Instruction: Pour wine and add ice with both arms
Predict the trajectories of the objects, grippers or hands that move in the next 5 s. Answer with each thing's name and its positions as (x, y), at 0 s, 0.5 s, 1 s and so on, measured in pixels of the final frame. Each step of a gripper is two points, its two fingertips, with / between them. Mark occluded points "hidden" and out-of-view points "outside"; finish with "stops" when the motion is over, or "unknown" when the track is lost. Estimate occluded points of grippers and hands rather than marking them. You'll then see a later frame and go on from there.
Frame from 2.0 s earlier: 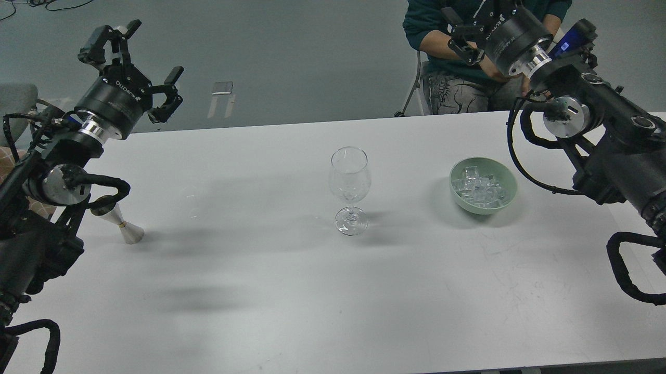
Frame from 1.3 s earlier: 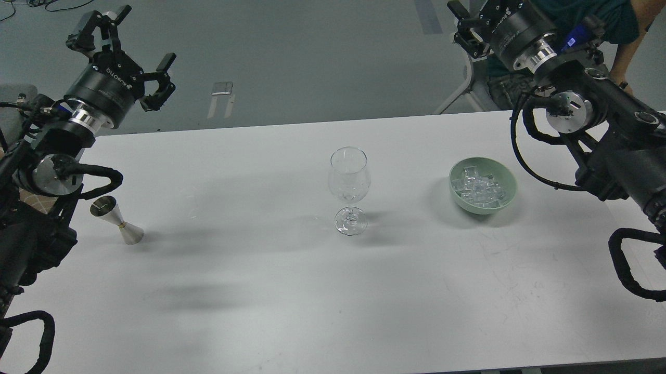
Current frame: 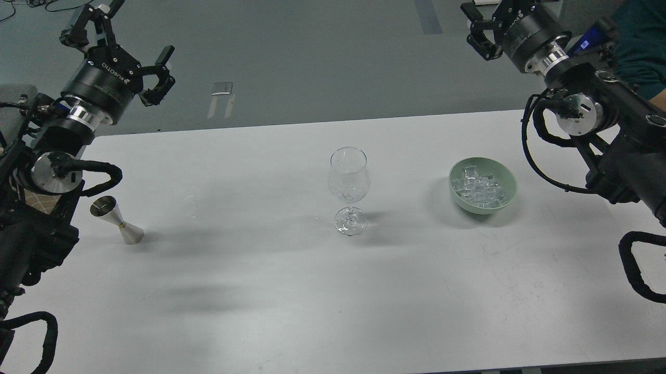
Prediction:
steel jigger: (118, 220) (118, 220) (118, 220) (118, 220) (118, 220) (118, 220) (118, 220) (118, 219) (118, 217) (119, 215) (118, 193)
robot's left gripper: (120, 1)/(167, 45) (123, 5)/(169, 49) (69, 51)/(127, 88) outside/(66, 201) (54, 243)/(110, 249) (63, 233)/(114, 236) (84, 226)/(133, 228) (92, 210)/(137, 212) (101, 209)/(129, 210) (121, 205)/(131, 206) (123, 197)/(123, 197)
robot's right gripper: outside/(466, 6) outside/(466, 5) outside/(469, 6) outside/(467, 15) outside/(462, 19) outside/(463, 27) stops

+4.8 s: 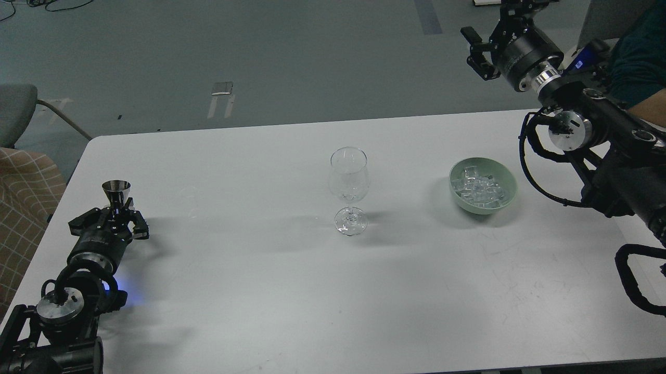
steel jigger: (119, 206) (118, 166) (160, 128) (225, 113) (273, 117) (297, 124) (305, 125) (302, 126) stops
robot's left gripper: (123, 200)/(125, 200) (122, 165)/(122, 165) (161, 122)/(161, 122) (234, 108)/(234, 108) (291, 113)/(291, 113) (313, 122)/(313, 122) (312, 118)/(312, 118) (309, 121)/(309, 121) (308, 119)/(308, 119) (306, 119)/(306, 119) (302, 118)/(302, 118)

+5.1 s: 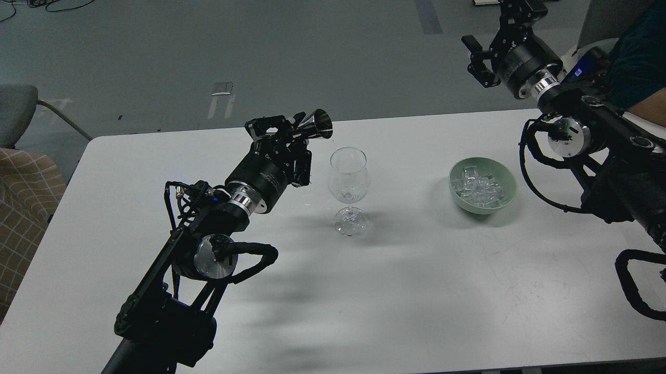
steel jigger: (303, 130) (306, 130) (307, 129) (306, 132) (298, 132) (293, 131) (246, 123) (187, 134) (179, 183) (181, 196) (184, 201)
robot's left gripper: (305, 119)/(305, 119) (306, 116)/(306, 116) (309, 116)/(309, 116) (307, 114)/(307, 114) (305, 111)/(305, 111) (301, 111)/(301, 111) (283, 115)/(283, 115) (190, 134)/(190, 134) (178, 176)/(188, 179) (172, 176)/(192, 181) (171, 179)/(195, 185)

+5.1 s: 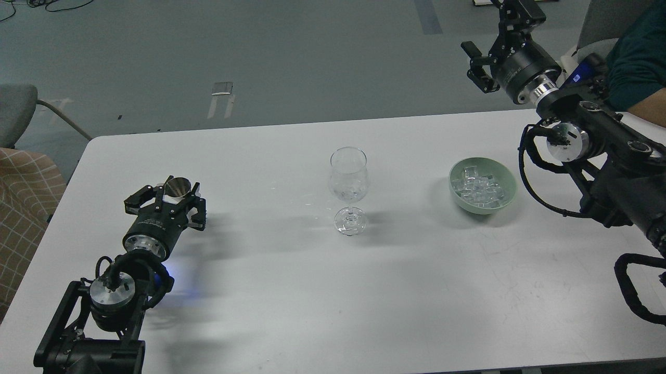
robot's left gripper: (171, 179)/(195, 185) (161, 180)/(202, 191) (153, 191)/(196, 204) (107, 215)/(154, 229) outside/(41, 161) (28, 66)/(80, 101) (54, 66)/(102, 100) stops
robot's right gripper: outside/(466, 44) outside/(466, 44) outside/(468, 43) outside/(470, 44) (490, 7)/(478, 52) (522, 93)/(548, 105) (504, 165)/(538, 160) (468, 180)/(500, 170) (466, 186)/(491, 178) stops

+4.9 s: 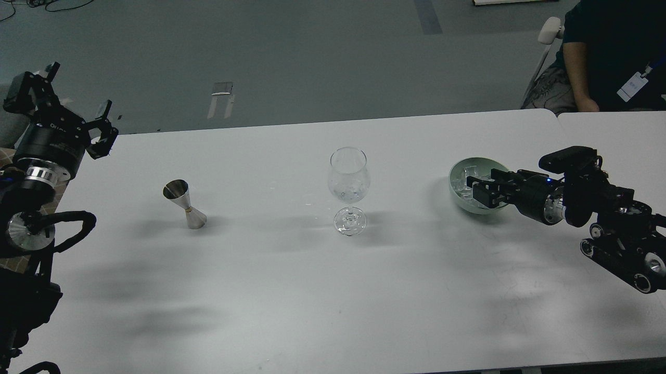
clear ice cube: (482, 184) (482, 184) (482, 184) (486, 172) (493, 108) (403, 108) (364, 138) (361, 141) (358, 146) (346, 153) (350, 191)
robot's right gripper: (469, 184)/(491, 177) (469, 182)/(488, 176) (470, 186)/(483, 182) (478, 174)/(481, 173) (487, 114)/(490, 112) (402, 108)/(405, 104) (358, 143)/(360, 139) (356, 146)/(358, 141) (353, 151)/(356, 146) (340, 160)/(343, 155) (335, 170)/(349, 147)

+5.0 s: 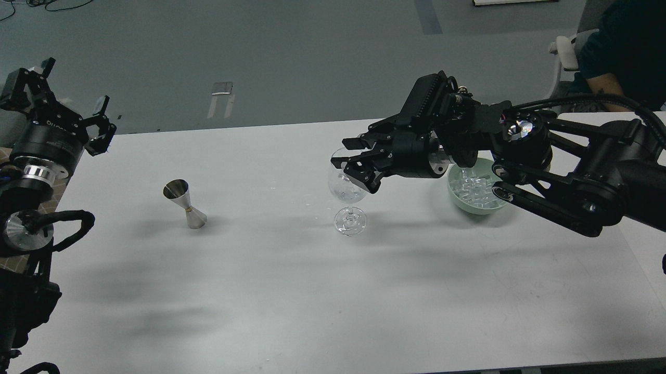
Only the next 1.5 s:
robot's left gripper: (50, 61)/(101, 95) (48, 60)/(99, 94) (76, 44)/(121, 83) (124, 29)/(165, 69)
robot's right gripper: (335, 170)/(348, 147) (328, 146)/(355, 108) outside outside

